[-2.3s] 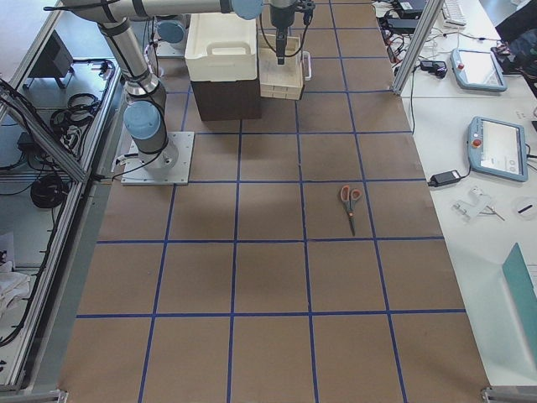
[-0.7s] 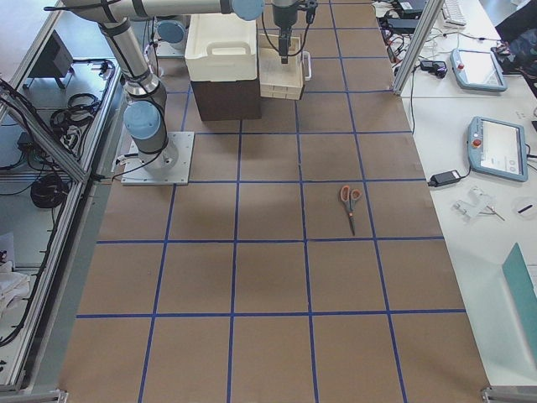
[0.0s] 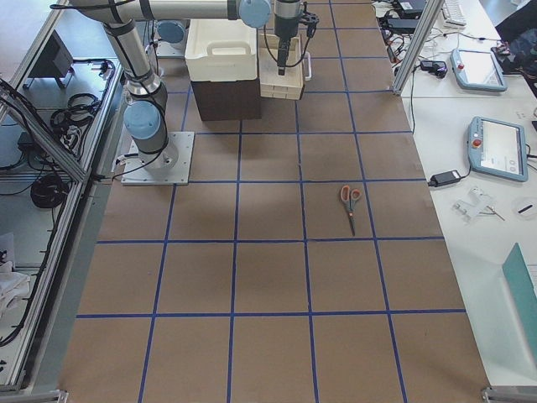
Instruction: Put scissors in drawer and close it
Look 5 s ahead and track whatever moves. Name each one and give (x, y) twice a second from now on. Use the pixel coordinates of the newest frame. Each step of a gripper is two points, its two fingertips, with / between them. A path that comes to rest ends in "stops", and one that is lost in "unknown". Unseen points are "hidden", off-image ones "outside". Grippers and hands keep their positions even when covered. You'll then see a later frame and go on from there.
robot's right gripper: (285, 61)/(281, 75) (291, 55)/(290, 71) (295, 50)/(296, 67) (305, 69)/(315, 86) (312, 108)/(331, 122) (321, 145)/(345, 155) (332, 179)/(358, 184) (335, 193)/(360, 195) (338, 201)/(363, 202) (339, 206)/(362, 206) (340, 209)/(360, 209)

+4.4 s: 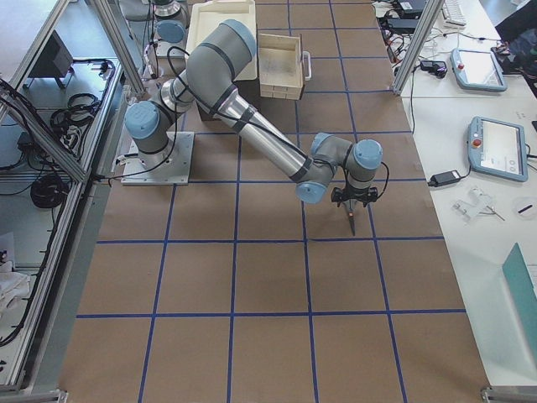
orange-handled scissors: (351, 205) (352, 204) (354, 204) (353, 197) (347, 173) (334, 120) (319, 86) (302, 57) (294, 57) (286, 60) (280, 63)
robot's right gripper: (339, 205)/(363, 206) (339, 207)/(361, 208) (347, 211)/(355, 211) (351, 205)/(358, 205) (343, 177)/(350, 178) (330, 127)/(337, 128) (314, 89)/(321, 89) (298, 63)/(305, 62) (283, 55)/(290, 55) (278, 60)/(284, 60) (276, 68)/(282, 68)

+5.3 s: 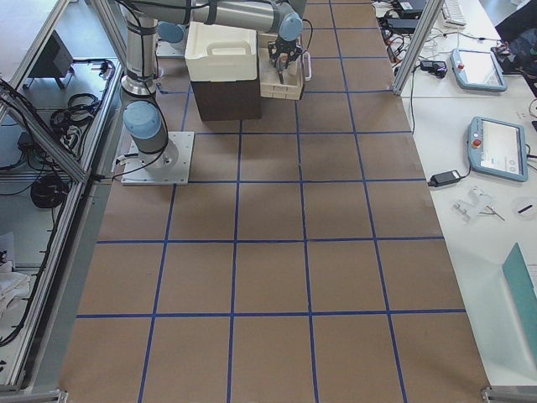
robot's right gripper: (276, 67)/(283, 68) (276, 51)/(296, 57) (293, 47)/(307, 59) (293, 40)/(298, 56) (298, 41)/(299, 58) (294, 42)/(294, 59) (283, 47)/(283, 64) stops

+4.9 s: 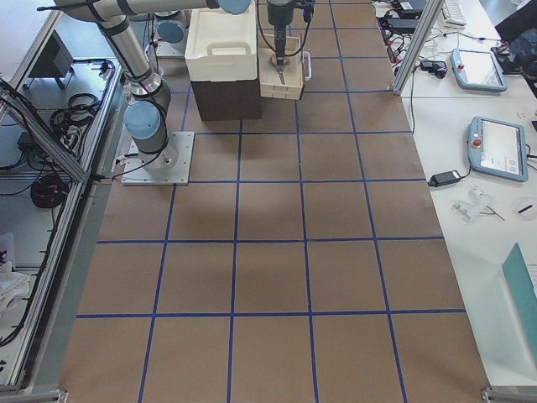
orange-handled scissors: (279, 65) (279, 65) (279, 65) (279, 65) (279, 65) (279, 65) (277, 65) (275, 65) (270, 64) (265, 63) (260, 62)
wooden drawer with white handle: (281, 66) (281, 66) (281, 66) (281, 66) (281, 66) (280, 66) (279, 66) (277, 65) (272, 64) (267, 63) (262, 63)
robot's left gripper: outside outside (324, 4)/(324, 14) (328, 28)/(328, 39) (323, 48)/(323, 59) (320, 58)/(318, 68) (314, 56)/(311, 66) (309, 53)/(307, 63) (305, 50)/(302, 59) (300, 47)/(295, 55) (296, 45)/(291, 53)

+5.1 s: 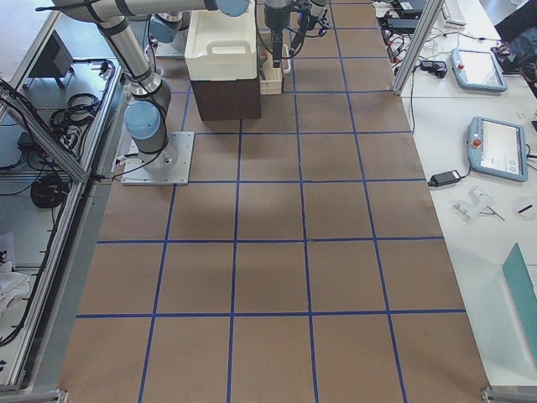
wooden drawer with white handle: (261, 63) (257, 63) (252, 63) (250, 63) (248, 63) (247, 63) (246, 63) (244, 63) (242, 63) stops
robot's left gripper: (296, 45)/(290, 53) (292, 45)/(286, 53) (288, 44)/(282, 52) (285, 42)/(279, 51) (281, 40)/(275, 48) (277, 38)/(271, 46) (274, 37)/(268, 46) (271, 37)/(265, 45) (269, 36)/(263, 44) stops

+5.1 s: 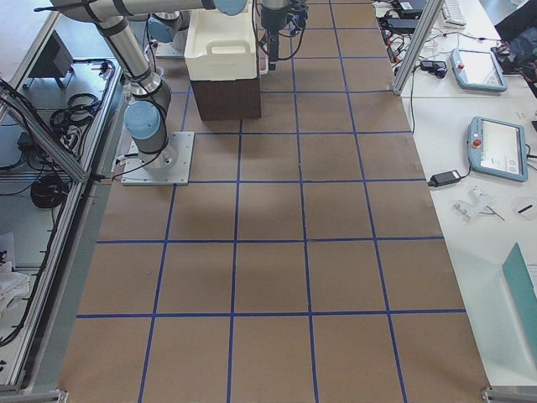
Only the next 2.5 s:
robot's left gripper: (264, 36)/(259, 45) (266, 35)/(260, 43) (276, 16)/(270, 25) outside outside outside

